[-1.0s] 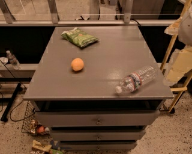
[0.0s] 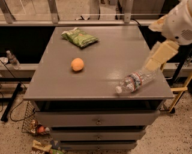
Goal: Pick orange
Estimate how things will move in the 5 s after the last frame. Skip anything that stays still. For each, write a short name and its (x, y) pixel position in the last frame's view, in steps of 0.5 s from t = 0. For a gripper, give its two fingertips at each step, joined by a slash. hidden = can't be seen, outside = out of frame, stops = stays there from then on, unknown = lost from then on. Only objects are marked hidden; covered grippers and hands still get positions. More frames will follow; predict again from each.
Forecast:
orange: (77, 64) (77, 64) (77, 64) (77, 64) (77, 64) (77, 64) (77, 64) (77, 64) (76, 63) (79, 59) (82, 50)
robot gripper: (144, 72)/(145, 63) (118, 68)/(118, 59) (92, 64)/(91, 55) (89, 65)/(88, 56) (86, 69)/(86, 59) (83, 71)/(82, 60) (80, 72)/(80, 61) (78, 71)/(77, 62) (75, 70)/(76, 62) (78, 66)/(77, 58) (81, 57)/(80, 50)

